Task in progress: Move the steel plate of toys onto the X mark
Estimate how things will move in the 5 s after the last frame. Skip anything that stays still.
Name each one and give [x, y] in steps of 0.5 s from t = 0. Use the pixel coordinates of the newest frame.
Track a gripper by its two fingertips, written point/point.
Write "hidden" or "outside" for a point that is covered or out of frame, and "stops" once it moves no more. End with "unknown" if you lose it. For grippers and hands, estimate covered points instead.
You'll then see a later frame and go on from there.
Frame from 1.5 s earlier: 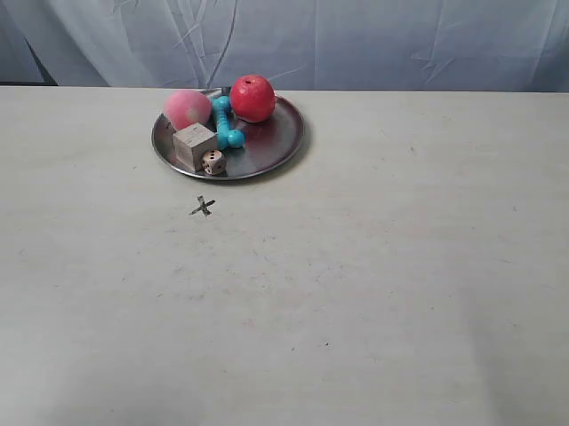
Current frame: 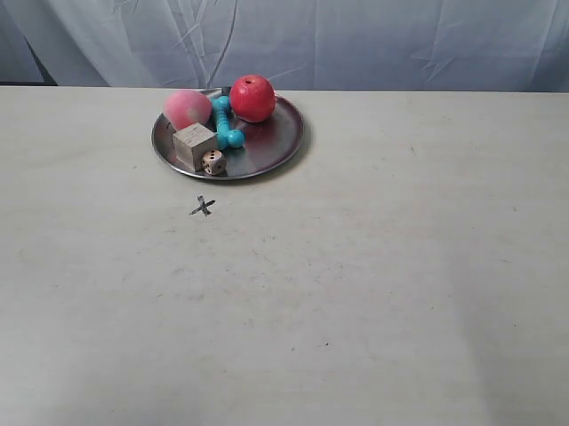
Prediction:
robot's left gripper: outside outside outside outside [157, 132]/[157, 132] [134, 119]/[134, 119] [80, 117]/[105, 101] [142, 138]/[156, 122] [161, 142]/[175, 127] [167, 143]/[170, 139] [169, 145]/[170, 143]
robot's right gripper: outside outside outside [524, 54]/[524, 54] [348, 117]/[349, 117] [299, 132]/[311, 142] [288, 135]/[305, 147] [297, 144]/[314, 157] [293, 145]/[310, 158] [291, 149]/[298, 155] [292, 151]/[295, 153]

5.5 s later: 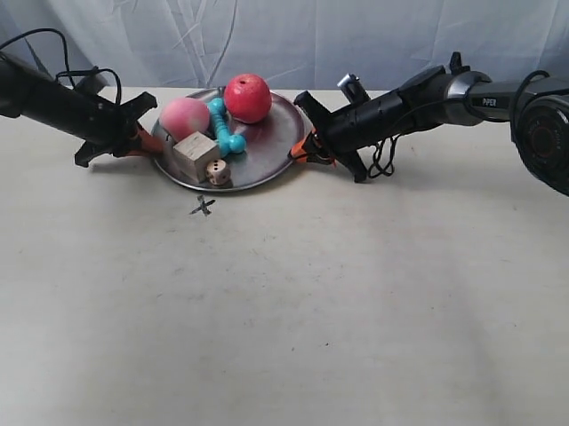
round steel plate: [228, 139] [222, 141] [216, 154] [198, 179] [197, 208] [197, 208] [191, 208] [194, 213] stops
red toy apple: [247, 98] [242, 98] [236, 107] [214, 123] [211, 151] [212, 152] [205, 154] [208, 162] stops
pink toy peach: [184, 119] [176, 119] [168, 134] [142, 167] [136, 207] [138, 205] [137, 196] [142, 201] stops
turquoise toy bone: [222, 128] [216, 130] [209, 142] [188, 165] [184, 192] [186, 193] [182, 193] [186, 200] stops
wooden cube: [196, 157] [186, 160] [180, 177] [165, 212] [166, 243] [167, 241] [162, 239] stops
small wooden die: [218, 172] [210, 177] [204, 195] [195, 231] [197, 260] stops
robot's left gripper: [163, 152]/[165, 150] [153, 151]/[155, 149] [142, 170]/[145, 168] [122, 210]/[127, 208] [119, 245]/[124, 242] [119, 242]/[124, 239] [109, 244]/[126, 237] [108, 248]/[131, 239] [69, 228]/[83, 225] [14, 109]/[15, 109] outside
robot's right gripper: [287, 158]/[288, 160] [282, 162]/[283, 164] [282, 177]/[283, 178] [272, 200]/[273, 200] [275, 222]/[278, 223] [276, 221]/[280, 222] [268, 219]/[273, 221] [250, 217]/[278, 227] [307, 212]/[337, 211] [374, 107]/[374, 107] [452, 137]/[452, 137]

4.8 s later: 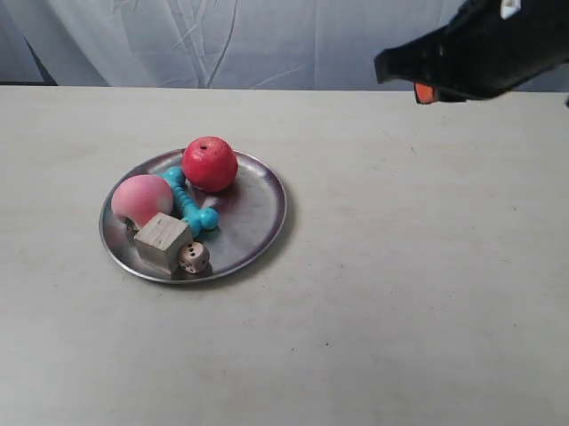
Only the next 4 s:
robot's right gripper: [421, 98]/[421, 98] [485, 149]/[485, 149] [493, 135]/[494, 135] [558, 130]/[558, 130] outside outside stops

